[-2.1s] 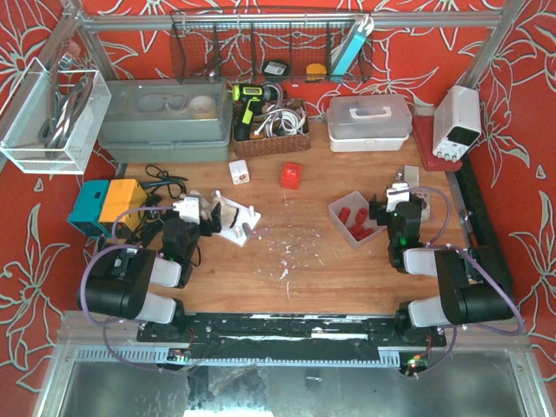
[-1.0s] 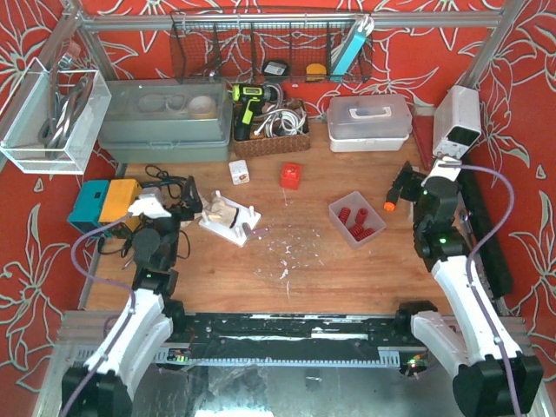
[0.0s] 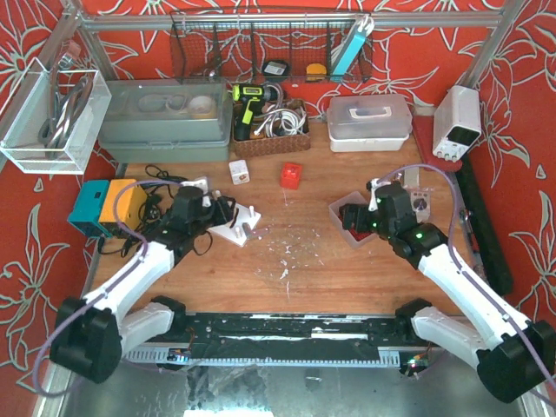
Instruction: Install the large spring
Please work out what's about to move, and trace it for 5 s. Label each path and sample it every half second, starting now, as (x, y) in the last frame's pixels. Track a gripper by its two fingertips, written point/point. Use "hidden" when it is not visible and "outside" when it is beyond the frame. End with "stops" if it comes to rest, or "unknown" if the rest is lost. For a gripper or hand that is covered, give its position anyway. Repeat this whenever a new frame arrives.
beige work glove: hidden (212, 210) (212, 210) (212, 209) (214, 205) hidden (271, 175) (269, 176) hidden (268, 175) (268, 175)
robot's left gripper: (217, 205)/(234, 200) (225, 209)/(240, 208) (228, 213)/(243, 213) (233, 212)/(238, 212) (234, 195)/(236, 195) (232, 162)/(233, 162) (261, 145)/(263, 145) (268, 159)/(286, 159) (267, 182)/(284, 187) (280, 222)/(288, 232) (274, 228)/(280, 237)
robot's right gripper: (341, 209)/(372, 209) (338, 214)/(371, 211) (341, 213)/(373, 211) (340, 213)/(372, 211) (340, 213)/(372, 211) (339, 213)/(372, 210) (338, 214)/(371, 211) (334, 219)/(367, 214) (335, 219)/(367, 214) (337, 214)/(370, 210) (341, 212)/(374, 209)

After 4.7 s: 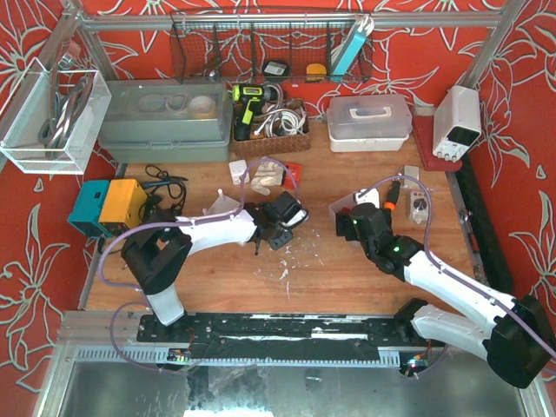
robot's left gripper: (277, 225)/(284, 236) (273, 226)/(279, 235) (263, 227)/(269, 237) (262, 225)/(267, 234) (264, 228)/(267, 233) (290, 223)/(293, 229) (300, 200)/(305, 208) (287, 182)/(305, 201) (252, 191)/(283, 203) (242, 203)/(271, 214) (241, 201)/(269, 212)
robot's right gripper: (340, 213)/(373, 209) (341, 212)/(374, 209) (342, 211)/(375, 208) (342, 211)/(375, 208) (342, 211)/(375, 208) (343, 210)/(376, 207) (346, 209)/(380, 207) (346, 210)/(380, 208) (356, 212)/(382, 217) (361, 210)/(375, 219) (355, 208)/(367, 218)

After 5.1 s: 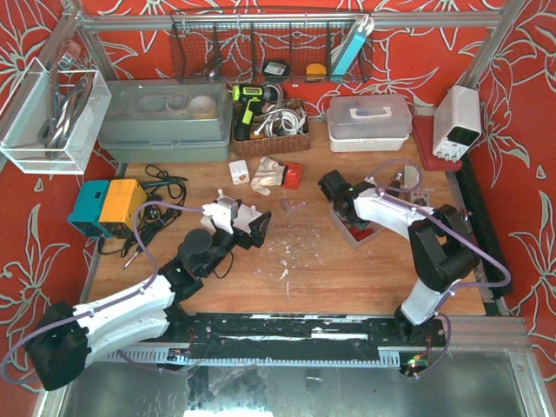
large red spring: hidden hidden hidden hidden (336, 193) (314, 187) (296, 185) (283, 191) (276, 204) (274, 212) (267, 202)
robot's left gripper: (241, 201)/(269, 213) (241, 201)/(269, 213) (239, 200)/(268, 212) (236, 201)/(266, 212) (251, 208)/(267, 212) (258, 200)/(261, 196) (265, 195)/(272, 207) (268, 195)/(274, 216) (272, 202)/(276, 228) (274, 210)/(275, 228) (266, 203)/(269, 212)
robot's right gripper: (354, 208)/(366, 217) (357, 208)/(367, 217) (359, 208)/(366, 214) (360, 202)/(368, 208) (347, 188)/(354, 193) (316, 179)/(321, 180) (303, 181)/(308, 177) (290, 190)/(294, 184) (280, 205)/(282, 196) (277, 214)/(279, 204) (285, 211)/(296, 194)

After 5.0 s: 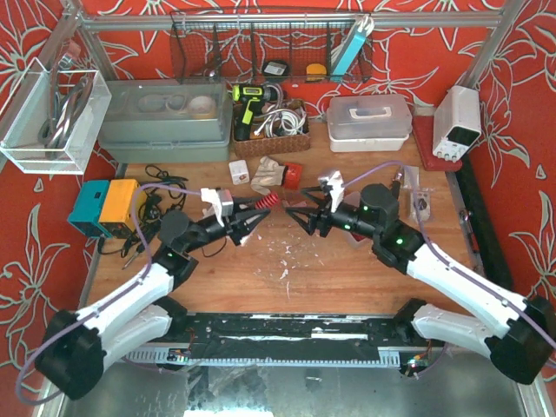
large red spring: (267, 202) (243, 170) hidden hidden hidden hidden hidden hidden hidden (209, 201) (211, 207)
robot's left gripper: (264, 200)/(268, 209) (236, 174)/(245, 176) (213, 199)/(222, 203) (200, 204)/(209, 208) (199, 207)/(207, 211) (200, 210)/(208, 215) (201, 197)/(209, 201) (200, 200)/(209, 204) (202, 202)/(211, 205) (203, 202)/(212, 206) (201, 202)/(216, 209)
robot's right gripper: (287, 210)/(301, 192) (327, 203)/(360, 196) (336, 203)/(371, 197) (339, 202)/(374, 197) stops

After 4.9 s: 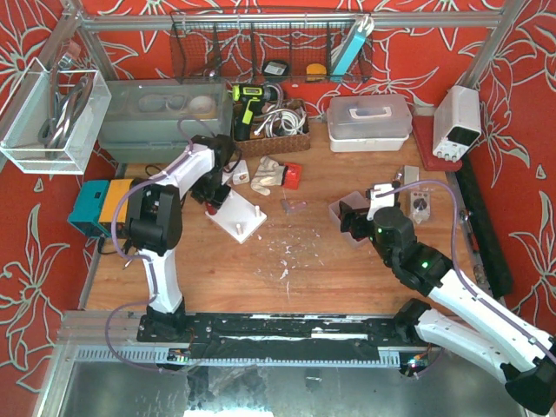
large red spring: hidden hidden hidden hidden hidden hidden hidden (318, 210) (305, 221) (297, 228) (293, 232)
robot's left gripper: (201, 203)/(216, 209) (194, 172)/(221, 182) (196, 165)/(229, 172) (200, 177)/(231, 187) (203, 177)/(233, 188) (202, 177)/(232, 186) (216, 181)/(237, 187) (266, 213)/(278, 221) (287, 222)/(295, 231) (294, 227)/(302, 237) (293, 228)/(302, 239)
robot's right gripper: (341, 203)/(376, 198) (334, 206)/(367, 201) (345, 208)/(365, 210) (345, 209)/(357, 214) (338, 214)/(349, 217) (338, 214)/(347, 216) (341, 192)/(351, 191) (309, 214)/(317, 207) (295, 226)/(300, 217) (288, 235)/(293, 224) (288, 238)/(293, 228)

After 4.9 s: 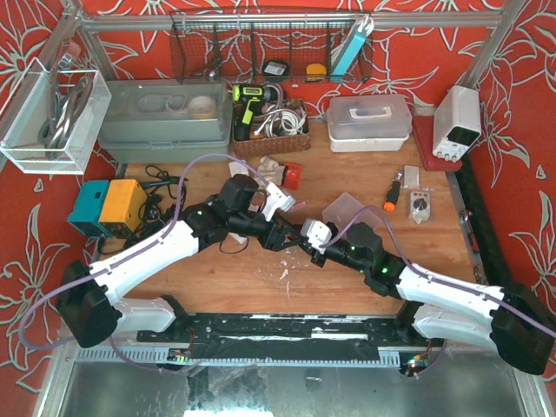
large red spring: (294, 232) (291, 235) (290, 237) (289, 237) (284, 229) (280, 220) hidden hidden hidden hidden (237, 231)
robot's left gripper: (293, 228)/(303, 239) (289, 228)/(300, 238) (291, 232)/(302, 241) (293, 235)/(298, 240) (287, 228)/(294, 233) (257, 205)/(266, 209) (238, 209)/(247, 213) (234, 211)/(244, 216) (235, 212)/(244, 216) (233, 214)/(242, 218) (234, 219)/(243, 224)
robot's right gripper: (288, 238)/(293, 228) (287, 240)/(292, 230) (286, 243)/(290, 232) (286, 242)/(290, 231) (285, 243)/(298, 219) (295, 226)/(321, 201) (317, 207)/(350, 193) stops

